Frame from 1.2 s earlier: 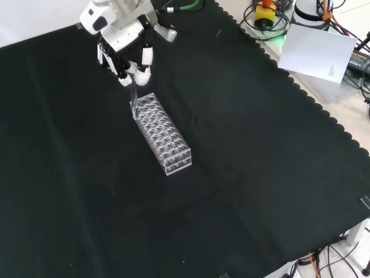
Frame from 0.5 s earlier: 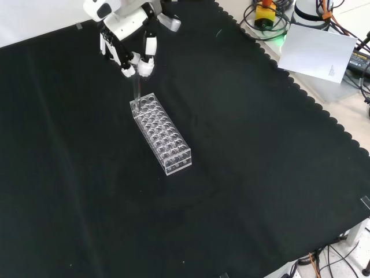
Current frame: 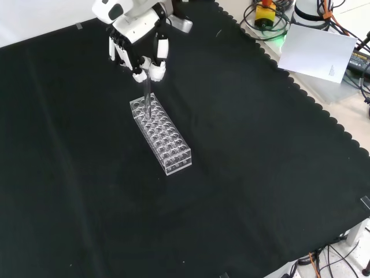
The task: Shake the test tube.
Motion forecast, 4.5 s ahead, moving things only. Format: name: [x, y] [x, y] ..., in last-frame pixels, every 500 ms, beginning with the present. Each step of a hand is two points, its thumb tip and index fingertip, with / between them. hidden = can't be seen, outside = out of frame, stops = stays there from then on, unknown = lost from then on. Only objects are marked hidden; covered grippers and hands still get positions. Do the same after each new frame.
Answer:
clear test tube: [147, 94] [141, 82] [132, 63] [129, 58] [133, 68] [138, 79] [140, 85] [139, 83] [137, 81] [136, 80]
white five-fingered robot hand: [153, 76]/[142, 79] [147, 66]/[135, 68] [138, 47]/[126, 48] [135, 43]/[124, 43] [139, 52]/[128, 53] [144, 63]/[133, 65] [147, 69]/[136, 72] [145, 67]/[134, 70] [144, 65]/[132, 68] [143, 64]/[131, 67]

